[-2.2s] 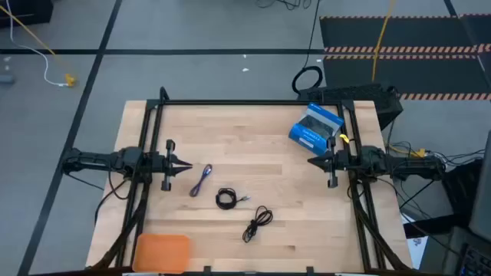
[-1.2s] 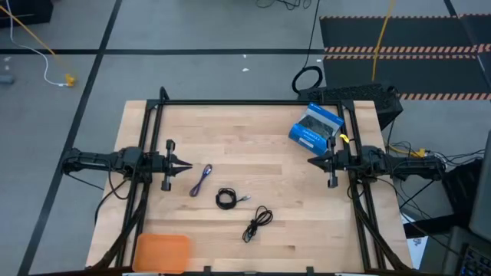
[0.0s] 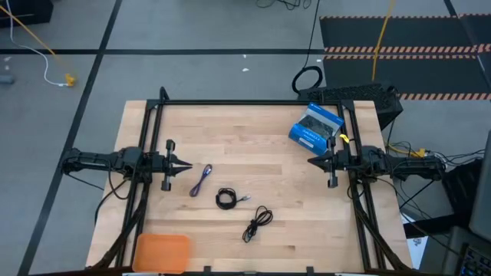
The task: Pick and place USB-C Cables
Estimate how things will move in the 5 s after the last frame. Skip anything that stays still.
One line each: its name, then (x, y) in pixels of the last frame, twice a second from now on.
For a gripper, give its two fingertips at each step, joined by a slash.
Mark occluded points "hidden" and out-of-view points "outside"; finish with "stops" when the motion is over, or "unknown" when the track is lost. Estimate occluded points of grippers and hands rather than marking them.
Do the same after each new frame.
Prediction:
robot's left gripper: (192, 166)/(192, 168) (192, 166)/(192, 168) (192, 166)/(192, 168) (192, 166)/(192, 168) (192, 165)/(191, 167) (190, 165)/(189, 166) (185, 153)/(185, 153) (170, 134)/(170, 134) (157, 121)/(157, 121) (159, 124)/(159, 124) (160, 124)/(160, 124)
robot's right gripper: (308, 161)/(308, 161) (308, 161)/(308, 161) (308, 161)/(308, 161) (308, 161)/(308, 161) (308, 161)/(308, 161) (308, 161)/(308, 161) (308, 161)/(308, 161) (308, 161)/(308, 161) (308, 161)/(308, 161) (310, 158)/(310, 158) (320, 142)/(320, 142)

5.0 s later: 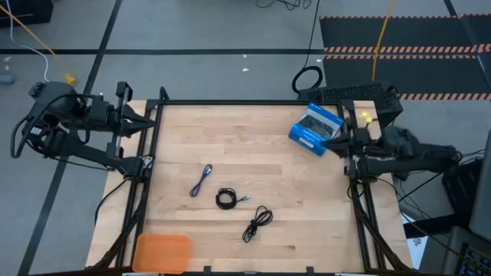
robot's left gripper: (160, 124)/(160, 124) (160, 123)/(160, 124) (164, 122)/(164, 122) (175, 125)/(175, 126) (196, 138)/(196, 139) (196, 153)/(196, 153) (191, 159)/(191, 160) (194, 166)/(195, 166) (198, 173)/(199, 173) (199, 176)/(203, 179) (200, 178)/(205, 182)
robot's right gripper: (320, 142)/(320, 142) (335, 106)/(335, 106) (331, 97)/(331, 97) (323, 102)/(323, 102) (321, 104)/(321, 104) (319, 105)/(319, 105) (315, 109)/(315, 109) (304, 112)/(304, 112) (294, 116)/(294, 116) (289, 118)/(289, 118) (287, 116)/(287, 116)

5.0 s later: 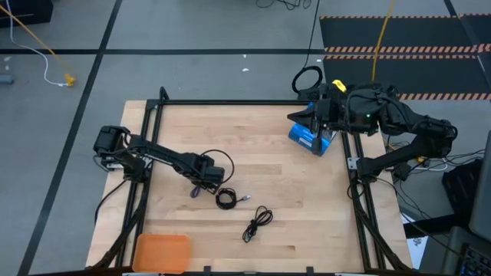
purple bundled cable: (201, 182) (201, 181) (199, 183) (200, 181) (187, 175) (171, 168) (167, 194) (169, 242) (166, 256) stops
robot's left gripper: (200, 178)/(205, 182) (202, 180)/(203, 180) (199, 181)/(200, 182) (201, 180)/(202, 180) (196, 180)/(196, 181) (180, 188)/(180, 190) (173, 216)/(173, 217) (171, 249)/(170, 251) (165, 258)/(164, 260) stops

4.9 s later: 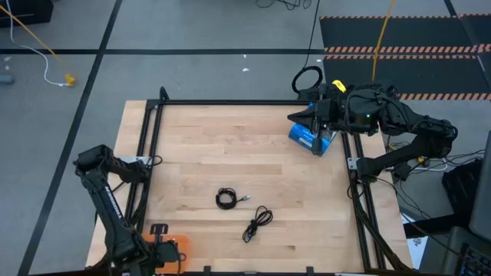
robot's left gripper: (167, 257)/(167, 259) (167, 255)/(167, 256) (167, 250)/(167, 252) (163, 250)/(163, 259) (164, 249)/(164, 252) (166, 233)/(166, 233) (185, 202)/(185, 203) (207, 156)/(207, 157) (220, 157)/(220, 157) stops
robot's right gripper: (287, 117)/(287, 117) (287, 117)/(287, 117) (287, 117)/(287, 117) (287, 117)/(287, 117) (287, 117)/(287, 117) (287, 116)/(287, 116) (284, 109)/(284, 109) (271, 109)/(271, 109) (266, 140)/(266, 140) (264, 169)/(264, 169) (260, 189)/(260, 189)

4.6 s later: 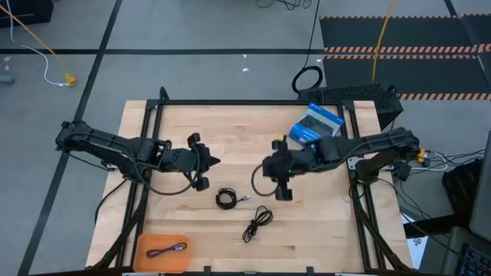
black bundled cable: (258, 223) (258, 223) (258, 223) (258, 223) (258, 223) (257, 223) (257, 223) (258, 217) (261, 203) (263, 189) (277, 171)
robot's right gripper: (263, 174)/(263, 174) (261, 190)/(261, 190) (265, 204)/(265, 204) (274, 204)/(274, 204) (266, 212)/(266, 212) (262, 218)/(261, 212) (259, 219)/(257, 208) (261, 214)/(260, 206) (260, 206)/(260, 205) (268, 177)/(268, 177) (284, 156)/(284, 155)

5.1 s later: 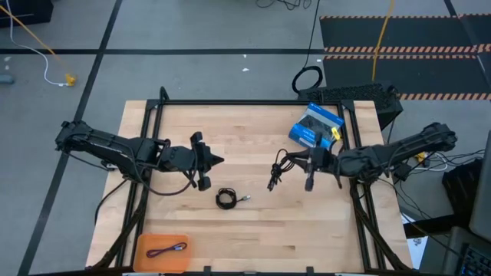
black bundled cable: (280, 167) (280, 159) (279, 146) (277, 143) (275, 143) (273, 143) (273, 145) (270, 144) (258, 139) (232, 146) (199, 169)
robot's left gripper: (224, 159)/(224, 160) (239, 166)/(239, 166) (257, 156)/(260, 172) (259, 143)/(269, 163) (259, 139)/(269, 158) (262, 146)/(266, 153) (263, 150)/(264, 151) (262, 149)/(263, 150) (247, 139)/(248, 141) (223, 145)/(224, 147) (193, 164)/(194, 165)
robot's right gripper: (286, 155)/(286, 155) (287, 148)/(287, 148) (290, 138)/(290, 138) (288, 134)/(288, 134) (282, 136)/(282, 135) (282, 136)/(282, 135) (279, 140)/(284, 135) (281, 147)/(292, 134) (290, 156)/(300, 141) stops

